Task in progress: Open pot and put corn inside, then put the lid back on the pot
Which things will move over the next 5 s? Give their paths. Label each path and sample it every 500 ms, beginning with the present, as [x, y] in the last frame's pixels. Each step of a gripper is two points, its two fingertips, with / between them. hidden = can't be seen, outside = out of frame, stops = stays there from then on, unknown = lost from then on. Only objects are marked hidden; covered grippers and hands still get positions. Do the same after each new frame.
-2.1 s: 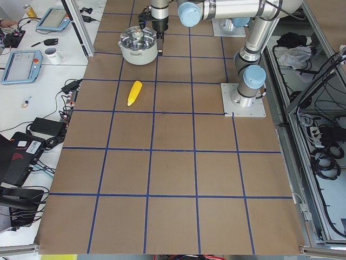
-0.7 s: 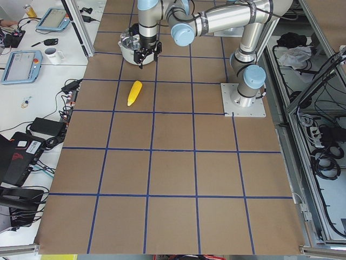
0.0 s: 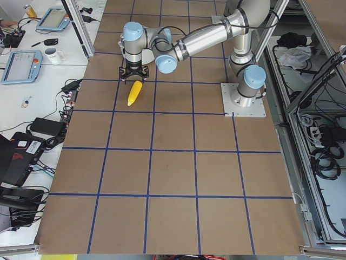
yellow corn cob: [135, 93] [135, 93] [135, 93] [135, 93] [134, 92] [132, 90] [130, 84] [131, 77] [132, 69] [133, 65] [133, 65]
robot's left gripper: [126, 84]/[142, 84] [124, 87]/[139, 89] [125, 88]/[139, 92] [126, 91]/[140, 94] [127, 92]/[140, 95] [129, 93]/[135, 95] [127, 85]/[133, 87] [128, 76]/[133, 76] [129, 67]/[134, 67] stops
robot's right gripper: outside outside outside outside outside outside outside outside [145, 2]/outside [136, 27]/[138, 20] [136, 36]/[137, 29]

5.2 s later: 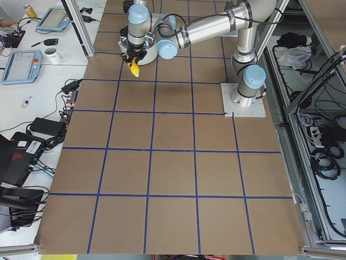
yellow corn cob: [133, 66] [134, 62] [134, 58] [135, 51] [137, 41] [138, 35] [139, 36] [139, 40] [140, 43] stops
glass pot lid: [138, 36] [138, 32] [138, 27] hidden hidden hidden hidden hidden hidden hidden hidden
robot's left gripper: [131, 67]/[136, 66] [131, 67]/[136, 66] [131, 63]/[136, 62] [132, 50]/[137, 50] [132, 38]/[137, 38] [135, 33]/[139, 34] [136, 34]/[141, 35] [134, 34]/[143, 35] [134, 32]/[147, 30] [133, 37]/[144, 30] [141, 42]/[149, 33]
robot's right gripper: [137, 37]/[137, 30] [137, 37]/[137, 32] [136, 30]/[136, 26] [143, 11]/[143, 6] outside outside outside outside outside [147, 1]/outside [141, 23]/[141, 19]

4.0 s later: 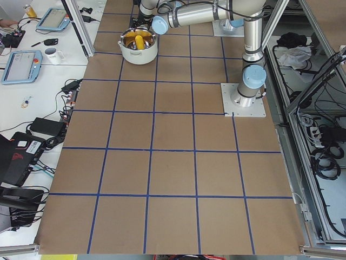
robot's left gripper: [134, 32]/[147, 30] [133, 37]/[144, 31] [142, 42]/[149, 33] [149, 48]/[153, 39] [151, 48]/[155, 39] [153, 50]/[157, 40] [155, 51]/[158, 41] stops
robot's right gripper: outside [146, 2]/outside [141, 24]/[141, 20] [139, 30]/[139, 26] [137, 33]/[137, 29] stops

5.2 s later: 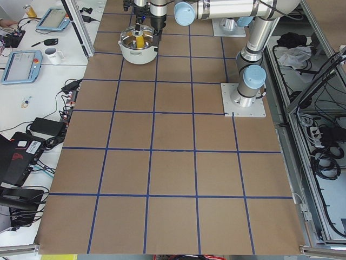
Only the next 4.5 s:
robot's left gripper: [156, 52]/[159, 42] [157, 52]/[159, 43] [157, 52]/[160, 43] [159, 53]/[162, 43] [160, 55]/[162, 45] [160, 55]/[162, 45] [160, 54]/[162, 44] [160, 52]/[162, 42] [164, 48]/[166, 38] [170, 44]/[171, 34]
robot's right gripper: [137, 35]/[137, 31] [137, 35]/[137, 31] [137, 35]/[137, 31] [137, 36]/[137, 31] [137, 36]/[137, 31] [143, 26]/[143, 18] [160, 4]/outside outside stops

